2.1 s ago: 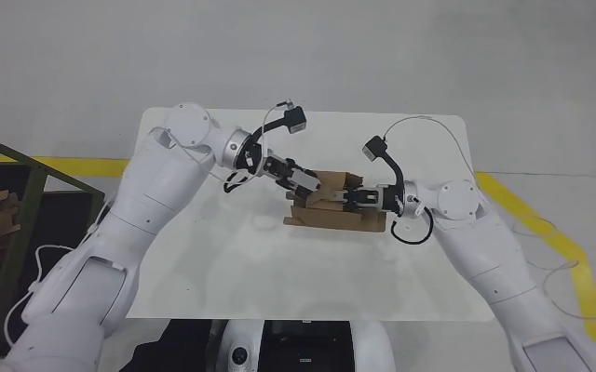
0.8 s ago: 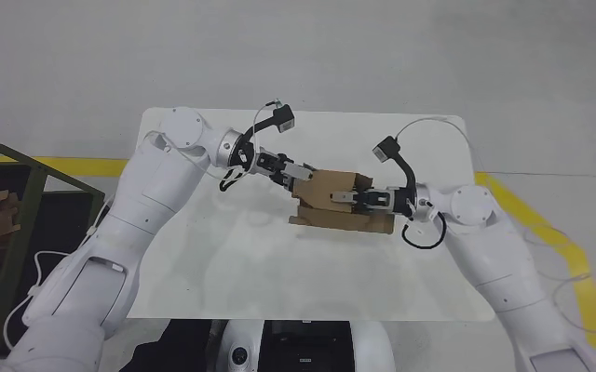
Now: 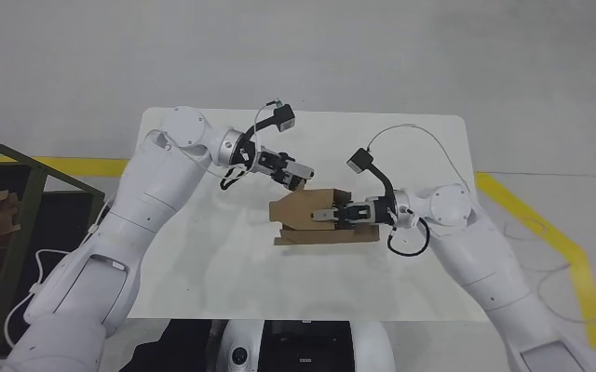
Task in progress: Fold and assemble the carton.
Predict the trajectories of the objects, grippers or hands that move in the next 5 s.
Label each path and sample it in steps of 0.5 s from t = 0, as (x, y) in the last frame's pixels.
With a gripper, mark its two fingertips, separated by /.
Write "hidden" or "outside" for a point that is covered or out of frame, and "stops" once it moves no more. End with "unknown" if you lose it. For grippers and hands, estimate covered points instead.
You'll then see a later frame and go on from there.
brown cardboard carton: (322, 217) (319, 219) (330, 203) (337, 188) (345, 177) (346, 170) (342, 170) (347, 171) (350, 193) stops
robot's left gripper: (306, 182)/(312, 174) (308, 184)/(314, 178) (301, 175)/(305, 167) (304, 180)/(308, 176) (308, 186)/(312, 184) (315, 192)/(321, 192) (317, 191)/(323, 190) (315, 191)/(320, 190) (292, 178)/(291, 173) (281, 180)/(281, 183) (280, 180)/(280, 184)
robot's right gripper: (311, 215)/(311, 215) (307, 213)/(307, 213) (320, 198)/(320, 198) (332, 180)/(332, 180) (341, 165)/(341, 165) (341, 158)/(341, 159) (329, 169)/(329, 169) (331, 165)/(331, 165) (339, 193)/(339, 193) (342, 203)/(342, 203) (343, 201)/(343, 201)

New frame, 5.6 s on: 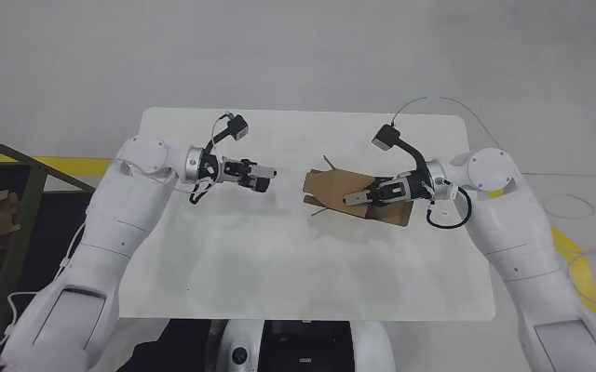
brown cardboard carton: (354, 195) (352, 197) (350, 198) (345, 200) (339, 204) (339, 205) (347, 200) (355, 196) stops
robot's left gripper: (269, 181)/(274, 173) (278, 190)/(294, 180) (289, 195)/(307, 185) (295, 197)/(310, 188) (300, 200)/(315, 192) (301, 202)/(317, 194) (299, 201)/(314, 193) (295, 185)/(302, 179) (288, 175)/(289, 172) (288, 160)/(291, 166) (290, 162)/(295, 190)
robot's right gripper: (343, 201)/(343, 201) (340, 202)/(340, 201) (341, 205)/(340, 204) (335, 205)/(335, 204) (329, 212)/(329, 212) (328, 213)/(328, 213) (337, 205)/(336, 205) (346, 200)/(346, 200) (350, 196)/(350, 196) stops

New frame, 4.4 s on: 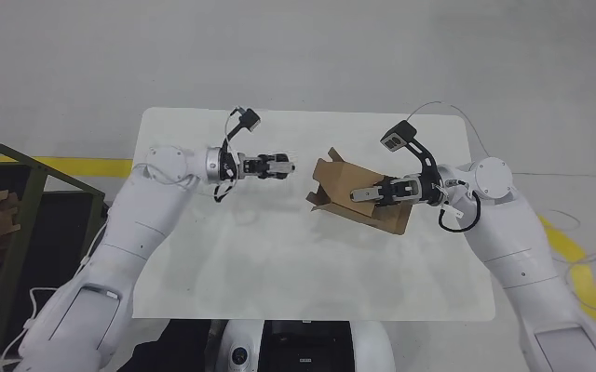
brown cardboard carton: (358, 194) (358, 194) (358, 194) (358, 194) (358, 194) (358, 194) (358, 194) (356, 195) (354, 197) (353, 201) (350, 206)
robot's left gripper: (288, 166)/(292, 168) (290, 162)/(296, 184) (293, 161)/(296, 199) (294, 162)/(299, 207) (296, 161)/(300, 215) (295, 168)/(290, 229) (295, 171)/(287, 234) (292, 169)/(287, 235) (307, 190)/(293, 257) (318, 197)/(299, 264) (322, 194)/(303, 262)
robot's right gripper: (350, 196)/(350, 196) (350, 196)/(350, 196) (350, 196)/(350, 196) (350, 196)/(350, 196) (350, 196)/(350, 196) (350, 196)/(350, 196) (350, 196)/(350, 196) (350, 196)/(350, 196) (345, 200)/(345, 200) (342, 204)/(342, 204) (336, 209)/(336, 209)

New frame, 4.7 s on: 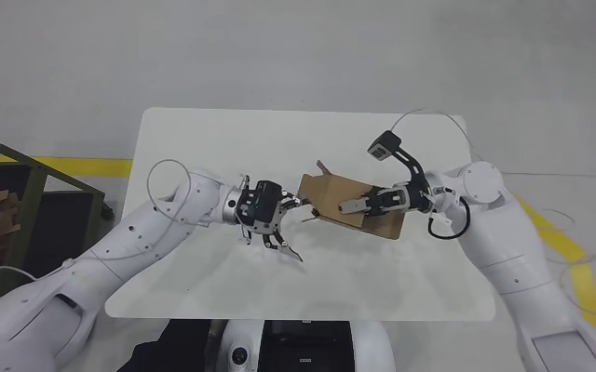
brown cardboard carton: (351, 204) (350, 208) (348, 212) (348, 214) (347, 216) (346, 218) (346, 219) (347, 218) (350, 214) (352, 214) (346, 224)
robot's left gripper: (320, 196)/(300, 263) (322, 191)/(304, 259) (324, 204)/(315, 240) (324, 206)/(315, 241) (322, 204)/(312, 240) (321, 203)/(311, 237) (319, 201)/(310, 232) (323, 211)/(315, 239) (319, 203)/(312, 233) (295, 171)/(290, 221) (277, 137)/(277, 200)
robot's right gripper: (339, 208)/(339, 208) (337, 209)/(337, 209) (335, 214)/(335, 214) (336, 218)/(336, 218) (336, 222)/(335, 222) (334, 225)/(334, 225) (334, 227)/(333, 227) (334, 227)/(334, 226) (336, 223)/(335, 223) (343, 219)/(342, 219) (333, 233)/(333, 233)

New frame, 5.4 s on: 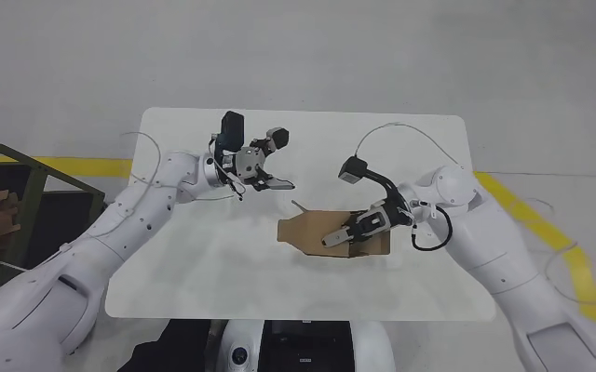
brown cardboard carton: (336, 232) (335, 228) (339, 224) (337, 227) (336, 228) (343, 219) (349, 212) (343, 216) (341, 218) (351, 210) (348, 209)
robot's left gripper: (288, 132)/(293, 189) (301, 142)/(302, 199) (309, 154)/(306, 216) (313, 153)/(310, 216) (315, 153)/(311, 216) (304, 147)/(304, 209) (302, 152)/(300, 216) (310, 156)/(307, 219) (316, 159)/(313, 223) (296, 149)/(296, 212) (276, 137)/(280, 205)
robot's right gripper: (323, 243)/(323, 243) (322, 238)/(322, 237) (326, 233)/(326, 233) (324, 236)/(324, 236) (322, 237)/(322, 237) (329, 225)/(329, 225) (337, 217)/(337, 217) (328, 226)/(327, 226) (326, 224)/(326, 224) (338, 211)/(338, 211) (329, 210)/(329, 210)

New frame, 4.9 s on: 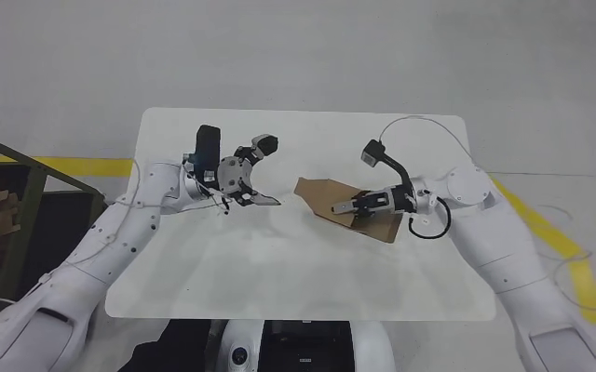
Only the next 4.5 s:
brown cardboard carton: (349, 208) (345, 214) (343, 216) stops
robot's left gripper: (276, 138)/(279, 206) (284, 136)/(293, 199) (283, 137)/(294, 196) (288, 142)/(296, 201) (293, 147)/(300, 207) (300, 152)/(305, 213) (307, 156)/(310, 218) (309, 156)/(311, 219) (297, 150)/(303, 211) (280, 160)/(287, 219)
robot's right gripper: (331, 209)/(331, 209) (325, 216)/(325, 216) (324, 219)/(324, 219) (322, 224)/(322, 224) (322, 225)/(322, 225) (322, 228)/(322, 228) (319, 229)/(319, 229) (318, 228)/(317, 228) (320, 226)/(320, 226) (318, 221)/(318, 221)

